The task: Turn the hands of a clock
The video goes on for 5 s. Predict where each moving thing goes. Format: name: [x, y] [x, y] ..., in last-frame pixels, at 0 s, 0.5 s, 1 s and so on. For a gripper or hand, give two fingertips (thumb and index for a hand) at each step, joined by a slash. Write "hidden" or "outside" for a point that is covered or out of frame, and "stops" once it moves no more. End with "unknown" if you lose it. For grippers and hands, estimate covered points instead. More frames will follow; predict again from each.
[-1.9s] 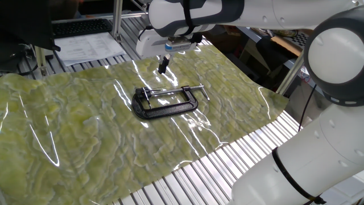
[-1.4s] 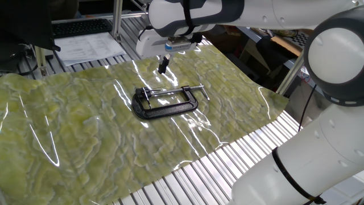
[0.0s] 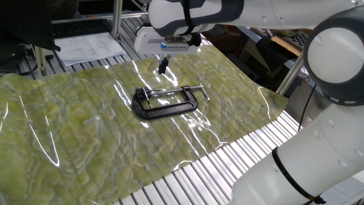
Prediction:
gripper: [161, 73]/[161, 73] [161, 73]/[161, 73] [161, 73]/[161, 73] [161, 73]/[161, 73] [160, 74]/[160, 74] [159, 77]/[159, 77] [157, 83]/[157, 83] stops

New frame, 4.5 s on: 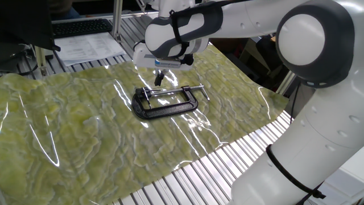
gripper: [157, 85]/[157, 85] [157, 86]/[157, 86] [154, 89]/[154, 89] [152, 92]/[152, 92] [152, 94]/[152, 94] [152, 99]/[152, 99] [152, 100]/[152, 100] [152, 102]/[152, 102] stops

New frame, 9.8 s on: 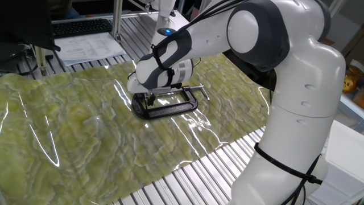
long black clock hand: [145, 99] [145, 99] [145, 99] [142, 100] [139, 99] [136, 98] [135, 97] [134, 96] [133, 94] [131, 92] [131, 89]
gripper: [150, 105]/[150, 105] [149, 105]/[149, 105] [149, 106]/[149, 106] [146, 105]/[146, 105] [143, 104]/[143, 104] [141, 103]/[141, 103] [138, 101]/[138, 101] [137, 99]/[137, 99] [136, 99]/[136, 99] [134, 95]/[134, 95] [132, 94]/[132, 94]

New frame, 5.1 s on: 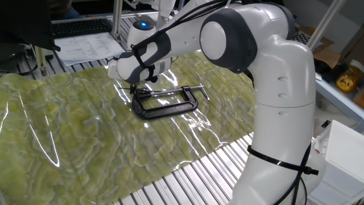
long black clock hand: [131, 89] [132, 86] [133, 84] [135, 83] [137, 82] stops
gripper: [132, 93]/[132, 93] [131, 91]/[131, 91] [131, 89]/[131, 89] [133, 88]/[133, 88] [134, 87]/[134, 87] [135, 86]/[135, 86] [135, 86]/[135, 86] [136, 86]/[136, 86] [134, 86]/[134, 86] [132, 86]/[132, 86] [133, 83]/[133, 83]

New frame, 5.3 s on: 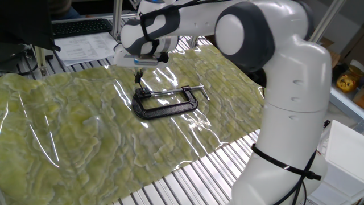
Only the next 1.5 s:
human hand: outside outside [78, 11]/[77, 18] [89, 16]/[87, 23]
gripper: [138, 82]/[138, 82] [144, 80]/[144, 80] [148, 79]/[148, 79] [150, 78]/[150, 78]

